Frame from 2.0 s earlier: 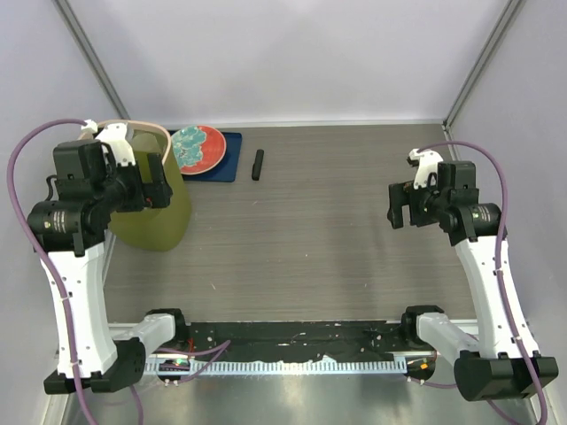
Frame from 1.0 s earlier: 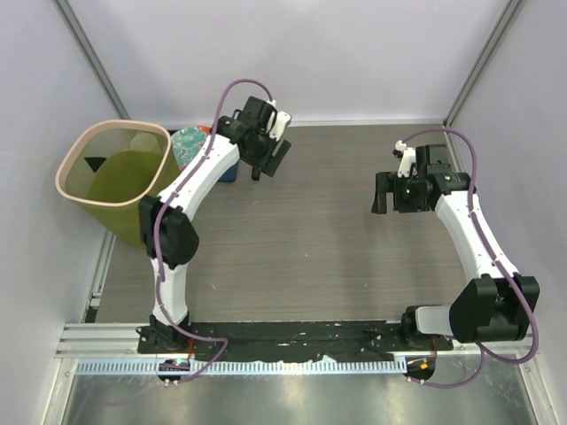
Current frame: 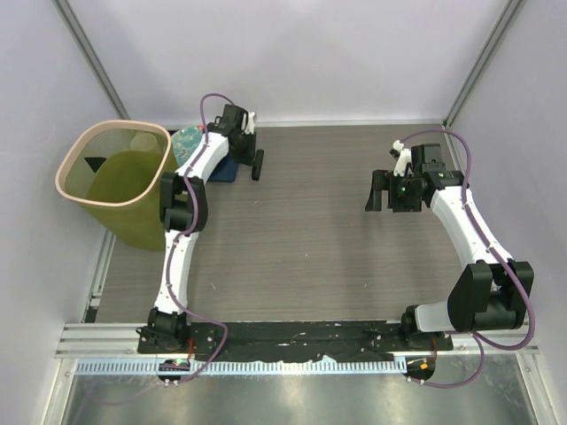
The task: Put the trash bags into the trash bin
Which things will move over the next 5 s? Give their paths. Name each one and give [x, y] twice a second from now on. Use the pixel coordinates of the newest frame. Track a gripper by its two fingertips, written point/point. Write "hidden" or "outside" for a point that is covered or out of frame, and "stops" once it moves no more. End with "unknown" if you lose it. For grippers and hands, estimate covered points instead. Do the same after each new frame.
black trash bag roll: [258, 165] [264, 164] [272, 168] [285, 179] [290, 198] [290, 213] [315, 211] [331, 208] [327, 210] stops
single black trash bag: hidden hidden hidden [283, 187] [280, 207] [277, 202] [284, 190] [285, 178] [280, 175] [275, 159] [275, 144]
robot's left gripper: [251, 164]/[255, 164] [257, 166]/[261, 166] [274, 171]/[274, 171] [282, 191]/[282, 191] [271, 213]/[271, 213] [271, 184]/[271, 184] [263, 165]/[263, 165] [256, 147]/[256, 147] [250, 143]/[250, 143] [258, 128]/[258, 128] [259, 104]/[259, 104]
robot's right gripper: [367, 209]/[393, 210] [367, 209]/[393, 210] [366, 210]/[392, 211] [352, 198]/[376, 204] [318, 191]/[340, 191] [312, 204]/[334, 204] [316, 213]/[339, 213] [333, 206]/[354, 204] [329, 204]/[349, 203] [320, 210]/[338, 210] [322, 209]/[342, 209]

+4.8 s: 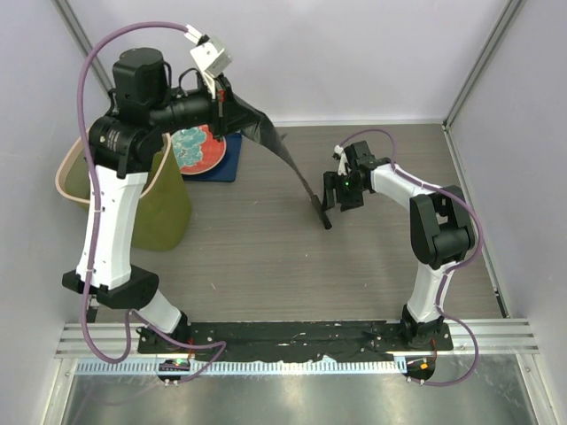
black trash bag roll: [322, 212] [329, 210] [332, 209] [332, 207] [339, 177] [336, 184] [326, 202] [319, 204] [316, 198] [318, 205] [318, 211]
single black trash bag: [275, 145] [275, 142] [271, 158] [277, 211] [290, 220] [289, 227] [284, 238] [278, 246] stops
robot's left gripper: [261, 115]/[261, 115] [260, 105]/[260, 105] [248, 119]/[248, 119] [240, 180]/[240, 180] [235, 219]/[245, 231] [262, 182]/[274, 213] [315, 193]/[317, 219] [315, 220]/[315, 220] [311, 219]/[311, 219] [294, 228]/[297, 248] [298, 195]/[301, 205]
robot's right gripper: [323, 210]/[341, 210] [325, 207]/[343, 206] [327, 211]/[344, 210] [332, 210]/[333, 210] [340, 173]/[342, 171] [338, 188]/[339, 185] [325, 205]/[326, 202] [319, 206]/[320, 204] [319, 198]/[319, 197] [325, 201]/[326, 199] [319, 216]/[320, 213]

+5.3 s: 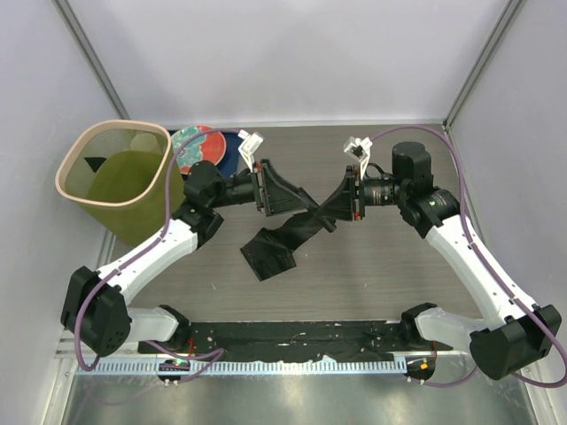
black trash bag roll: [317, 211] [317, 207] [319, 201] [319, 200] [317, 200] [315, 200] [312, 203] [305, 207] [321, 175] [325, 168] [319, 174]
single black trash bag: [279, 245] [280, 243] [283, 235] [283, 236] [283, 237] [283, 236] [281, 238] [277, 242] [276, 250] [275, 255] [274, 259]
robot's left gripper: [307, 195]/[308, 202] [310, 194]/[310, 194] [309, 180]/[310, 180] [307, 189]/[307, 189] [305, 190]/[306, 189] [303, 190]/[308, 183] [260, 189]/[272, 201] [293, 199]/[295, 223] [290, 235]/[290, 235] [276, 206]/[283, 224] [305, 144]/[312, 149]
robot's right gripper: [316, 213]/[317, 210] [314, 212]/[318, 202] [309, 203]/[323, 182] [304, 199]/[320, 177] [301, 201]/[317, 179] [308, 195]/[309, 193] [302, 201]/[304, 197] [293, 209]/[294, 205] [312, 176]/[314, 173] [322, 163]/[324, 160] [309, 173]/[311, 170]

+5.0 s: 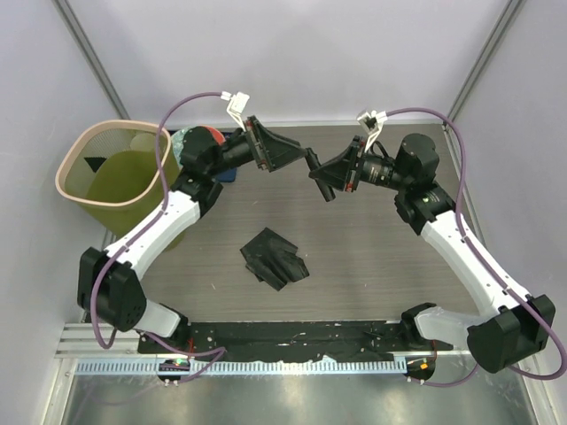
black trash bag roll: [320, 174] [315, 168] [282, 145] [247, 171] stops
single black trash bag: [274, 259] [274, 259] [274, 259] [274, 259] [274, 259] [274, 259] [279, 253] [309, 231] [323, 236] [327, 236] [331, 234]
robot's left gripper: [300, 144]/[307, 150] [319, 143]/[319, 143] [286, 131]/[287, 131] [251, 160]/[256, 162] [246, 149]/[269, 153] [244, 148]/[268, 152] [237, 182]/[260, 187] [251, 223]/[263, 236] [281, 257]/[284, 274] [281, 267]/[281, 267] [256, 246]/[256, 246]
robot's right gripper: [310, 173]/[312, 171] [304, 168]/[308, 162] [318, 206]/[333, 196] [298, 241]/[312, 227] [282, 254]/[296, 241] [295, 273]/[305, 261] [312, 239]/[312, 239] [385, 212]/[385, 212] [394, 222]/[395, 222] [403, 227]/[403, 227] [420, 237]/[420, 237]

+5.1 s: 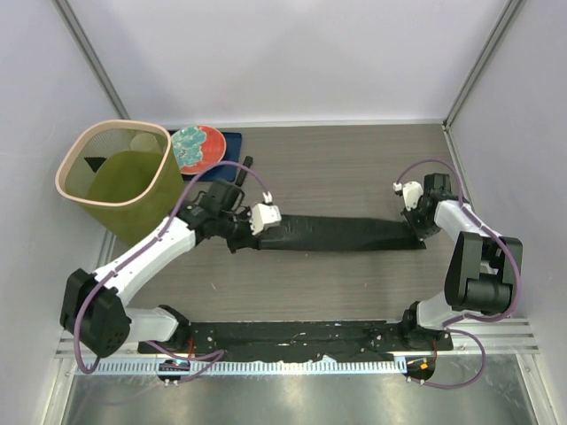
single black trash bag: [331, 234] [346, 242] [346, 243] [349, 243] [349, 243] [349, 243] [349, 243] [352, 241] [356, 239] stops
robot's left gripper: [255, 245]/[255, 245] [252, 238]/[252, 238] [251, 242]/[251, 242] [260, 232]/[260, 232] [249, 224]/[251, 227] [246, 225]/[253, 232] [235, 209]/[249, 221] [239, 208]/[251, 231] [278, 213]/[285, 239] [295, 219]/[295, 219] [290, 231]/[290, 231]
robot's right gripper: [421, 237]/[421, 237] [425, 242]/[425, 242] [389, 219]/[409, 203] [290, 221]/[298, 201] [289, 245]/[296, 228] [295, 250]/[301, 235] [295, 242]/[295, 242] [288, 216]/[288, 216] [284, 219]/[284, 219] [290, 212]/[290, 212] [301, 209]/[304, 205]

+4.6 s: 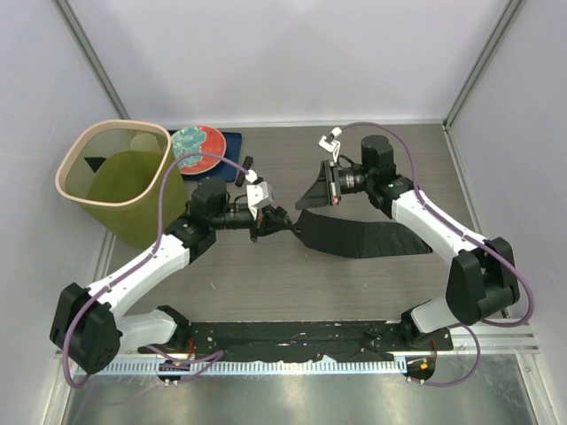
robot's left gripper: [292, 224]/[292, 224] [292, 229]/[292, 229] [293, 231]/[293, 231] [282, 226]/[283, 233] [285, 208]/[287, 217] [288, 211]/[289, 220] [288, 217]/[289, 220] [286, 221]/[286, 221] [282, 216]/[284, 231] [293, 216]/[294, 225] [292, 215]/[293, 222]
robot's right gripper: [297, 206]/[297, 206] [294, 216]/[299, 206] [287, 219]/[287, 219] [300, 209]/[300, 209] [297, 214]/[297, 214] [297, 216]/[297, 216] [296, 216]/[296, 216] [299, 216]/[299, 216] [303, 213]/[303, 213] [298, 216]/[298, 216] [299, 217]/[299, 217]

